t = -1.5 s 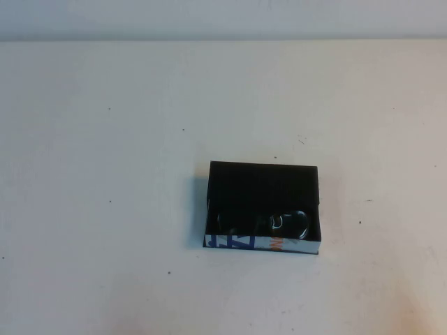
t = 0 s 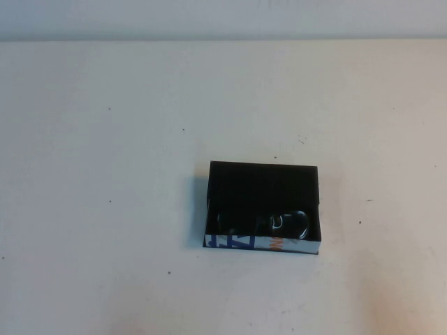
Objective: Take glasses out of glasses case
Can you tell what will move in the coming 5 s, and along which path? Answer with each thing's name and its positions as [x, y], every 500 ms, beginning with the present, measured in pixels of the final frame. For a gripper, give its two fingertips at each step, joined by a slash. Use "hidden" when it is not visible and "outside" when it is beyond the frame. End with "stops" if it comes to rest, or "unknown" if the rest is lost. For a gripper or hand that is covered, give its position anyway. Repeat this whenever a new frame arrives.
black-framed glasses: [263, 224] [263, 224] [263, 224] [265, 232] [265, 232] [265, 232] [265, 232] [268, 215] [324, 164] [391, 217] [395, 240]
robot's right gripper: outside outside [431, 222]/[431, 222] [301, 171]/[301, 171] [265, 205]/[266, 202] [268, 234]/[271, 217] [263, 232]/[267, 216] [264, 225]/[265, 222] [308, 146]/[310, 145] [409, 225]/[411, 225] [397, 241]/[402, 242]

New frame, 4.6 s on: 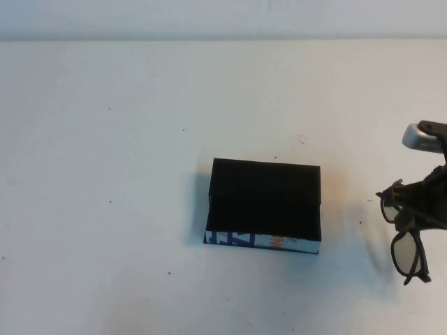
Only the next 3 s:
black-framed glasses: [404, 233] [393, 240] stops
robot's right gripper: [407, 233]/[410, 234] [393, 240]/[404, 242] [424, 182]/[444, 184] outside outside outside outside

